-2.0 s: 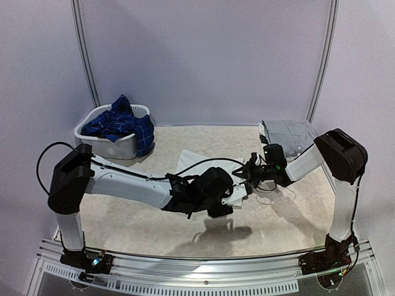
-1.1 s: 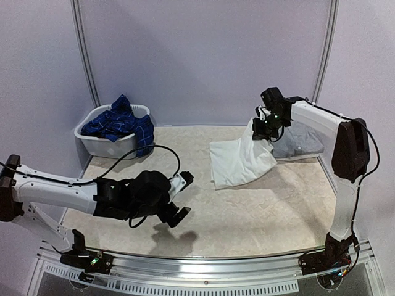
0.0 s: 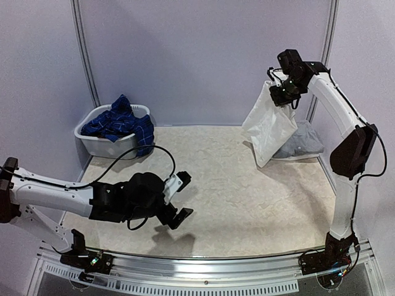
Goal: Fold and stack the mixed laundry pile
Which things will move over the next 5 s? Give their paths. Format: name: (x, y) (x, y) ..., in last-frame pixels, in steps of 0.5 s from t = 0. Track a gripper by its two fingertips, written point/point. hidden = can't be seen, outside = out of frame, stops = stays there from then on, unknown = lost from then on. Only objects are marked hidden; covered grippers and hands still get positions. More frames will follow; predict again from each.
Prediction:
folded white garment: (270, 123) (279, 125) (285, 129) (288, 132) (290, 136) stops
robot's left gripper: (174, 190)/(192, 211) (174, 193)/(192, 213) (175, 193)/(193, 214) (176, 194)/(193, 214) (176, 194)/(194, 215) (177, 194)/(194, 215) (173, 189)/(192, 209) (159, 177)/(182, 195) (133, 141)/(160, 149) (110, 122)/(136, 123) (95, 116)/(118, 114)
robot's right gripper: (276, 102)/(277, 101) (289, 105)/(289, 104) (297, 106)/(298, 105) (307, 114)/(308, 114) (307, 123)/(312, 123) (308, 107)/(323, 110) (284, 98)/(300, 104) (259, 93)/(279, 98) (252, 130)/(272, 133) (259, 145)/(278, 148) (261, 150)/(280, 152)

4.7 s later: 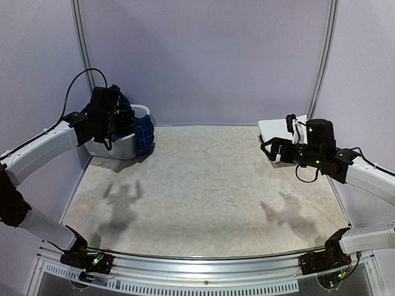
blue plaid shirt: (122, 125) (122, 125) (122, 125) (122, 125) (122, 124) (122, 124) (120, 113) (126, 112) (133, 130) (140, 152) (140, 154)
robot's left gripper: (105, 118)/(130, 118) (95, 115)/(117, 114) (97, 124)/(112, 124) (98, 129)/(110, 128) (106, 132)/(106, 132) (106, 115)/(106, 115) (113, 69)/(113, 69) (127, 49)/(127, 49) (124, 109)/(149, 115) (79, 126)/(101, 119) (105, 120)/(105, 120)
robot's right gripper: (261, 146)/(280, 149) (261, 150)/(280, 152) (260, 152)/(279, 154) (258, 155)/(276, 156) (258, 155)/(276, 156) (257, 152)/(276, 154) (258, 149)/(276, 151) (261, 136)/(279, 139) (263, 138)/(282, 141) (258, 143)/(276, 146) (255, 145)/(273, 148)

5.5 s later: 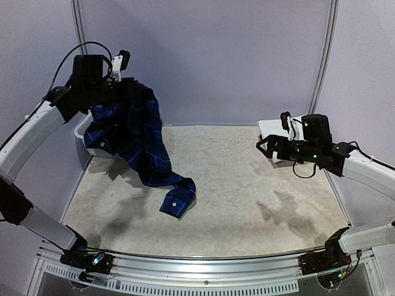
blue plaid shirt: (139, 140) (178, 166) (194, 182) (193, 187) stops
robot's left gripper: (141, 89)/(141, 89) (218, 121)/(218, 121) (219, 152)/(242, 169) (138, 142)/(163, 147) (141, 162)/(159, 161) (143, 174)/(156, 171) (145, 169)/(156, 164) (149, 174)/(162, 167) (145, 178)/(157, 172) (155, 173)/(164, 169) (159, 157)/(159, 157)
robot's right gripper: (257, 145)/(275, 148) (288, 127)/(307, 132) (296, 135)/(315, 140) (254, 166)/(272, 165) (233, 188)/(247, 182) (239, 185)/(239, 185) (233, 185)/(242, 181) (229, 189)/(240, 184) (228, 188)/(239, 184) (227, 189)/(238, 184) (224, 186)/(235, 181)

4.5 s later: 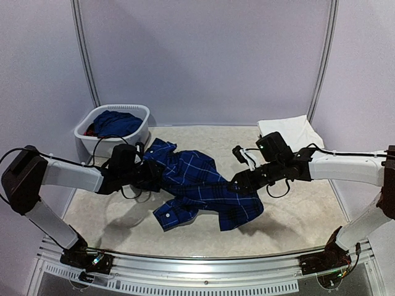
blue plaid shirt: (194, 187) (194, 187) (192, 184) (189, 182) (192, 152) (188, 118) (203, 177) (208, 178) (220, 198) (222, 201) (222, 201)
robot's left gripper: (156, 172)/(164, 168) (158, 156)/(158, 156) (153, 144)/(153, 144) (151, 142)/(151, 142) (160, 118)/(160, 118) (142, 57)/(142, 57) (161, 174)/(161, 174) (170, 159)/(170, 159) (174, 183)/(195, 201) (115, 171)/(134, 174) (104, 179)/(123, 178)
robot's right gripper: (227, 189)/(238, 184) (223, 186)/(235, 180) (215, 186)/(226, 179) (209, 195)/(215, 188) (226, 151)/(226, 151) (244, 67)/(244, 67) (253, 175)/(253, 175) (266, 152)/(266, 152) (283, 158)/(301, 153) (204, 153)/(222, 148) (159, 165)/(172, 160)

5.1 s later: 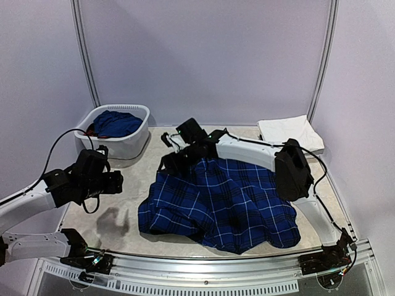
blue plaid shirt: (222, 201) (223, 204) (223, 204) (223, 205) (224, 205) (225, 205) (226, 205) (228, 205) (227, 201) (227, 195) (233, 206)
robot's left gripper: (104, 179)/(123, 179) (107, 179)/(125, 178) (124, 179)/(140, 179) (147, 181)/(160, 182) (150, 195)/(153, 195) (159, 201)/(159, 201) (168, 204)/(168, 204) (174, 205)/(174, 205) (171, 202)/(171, 202) (175, 181)/(175, 181) (161, 184)/(179, 192)
robot's right gripper: (159, 171)/(173, 165) (167, 179)/(168, 179) (210, 163)/(212, 162) (233, 190)/(255, 183) (183, 142)/(205, 136) (170, 164)/(188, 157) (171, 171)/(186, 165) (184, 170)/(185, 169) (185, 160)/(185, 160) (212, 117)/(213, 117) (225, 165)/(225, 164)

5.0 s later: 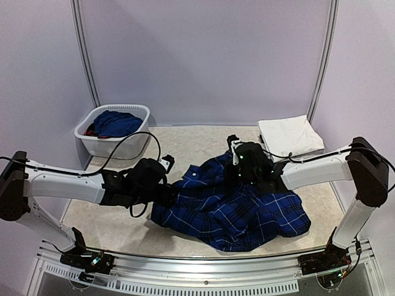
blue plaid shirt: (233, 207) (233, 206) (233, 205) (233, 205) (233, 205) (233, 205) (229, 200) (223, 194) (232, 200) (239, 205) (239, 205)
robot's left gripper: (161, 184)/(179, 192) (178, 159)/(188, 162) (209, 193)/(215, 196) (218, 194)/(225, 199) (217, 203)/(224, 207) (221, 205)/(221, 205) (224, 156)/(224, 156) (186, 114)/(186, 114) (195, 130)/(195, 130) (209, 196)/(218, 216) (214, 166)/(232, 186)
robot's right gripper: (225, 164)/(225, 164) (230, 180)/(230, 179) (246, 197)/(252, 195) (246, 186)/(255, 183) (225, 177)/(238, 174) (238, 188)/(239, 188) (247, 160)/(247, 160) (231, 142)/(250, 141) (240, 147)/(258, 147) (289, 130)/(306, 136) (282, 142)/(299, 146)

